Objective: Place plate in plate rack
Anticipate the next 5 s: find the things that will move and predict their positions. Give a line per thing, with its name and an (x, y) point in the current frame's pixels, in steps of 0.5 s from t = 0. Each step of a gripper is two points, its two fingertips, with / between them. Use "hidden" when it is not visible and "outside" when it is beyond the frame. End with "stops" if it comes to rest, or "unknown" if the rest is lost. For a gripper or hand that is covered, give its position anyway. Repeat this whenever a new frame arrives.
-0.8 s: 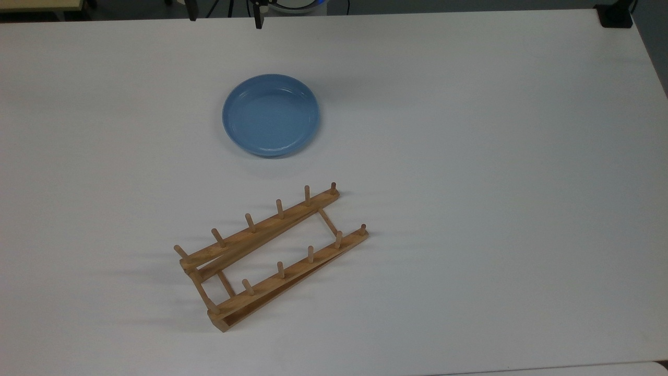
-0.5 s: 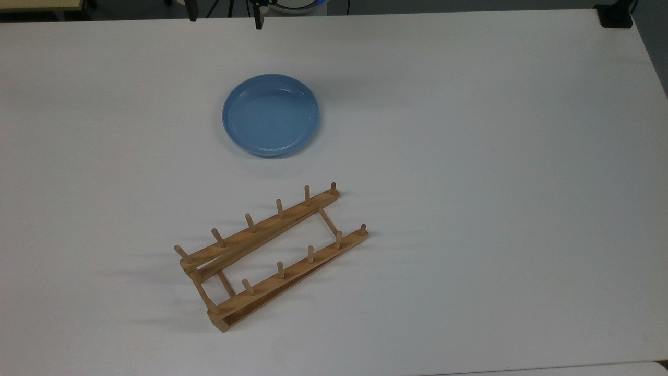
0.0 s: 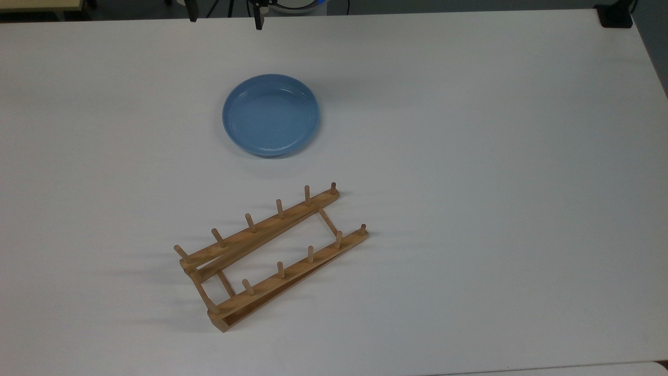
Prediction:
blue plate: (270, 116) (270, 116) (270, 116) (270, 116) (270, 116) (271, 117) (273, 130) (271, 134) (229, 118) (216, 107) (245, 124)
gripper: (198, 19)/(257, 27) (191, 20)/(252, 24) (152, 24)/(208, 15) (164, 92)/(211, 83) (181, 111)/(225, 105) (213, 131)/(237, 130) (223, 138)/(226, 138) (220, 139)/(223, 139) (173, 112)/(176, 112) (146, 81)/(150, 82) (189, 81)/(192, 82)

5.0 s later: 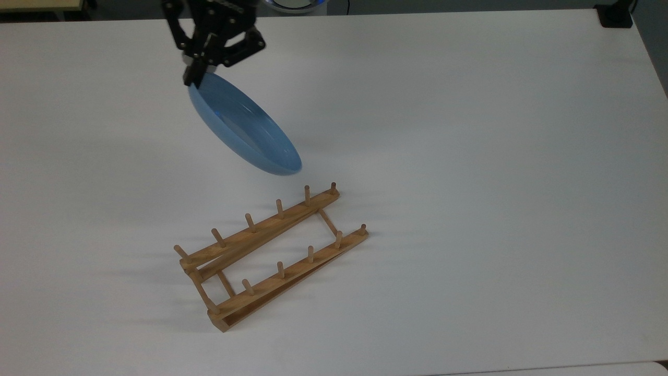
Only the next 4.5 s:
blue plate: (244, 123) (280, 164) (302, 195) (307, 213) (307, 222) (305, 217) stops
gripper: (187, 81)/(191, 82) (236, 102)/(240, 105) (270, 145)/(272, 148) (267, 162)/(270, 165) (275, 177)/(280, 181) (249, 153)/(287, 186) (262, 100)/(312, 139) (275, 34)/(324, 66) outside/(282, 14) (199, 1)/(260, 6)

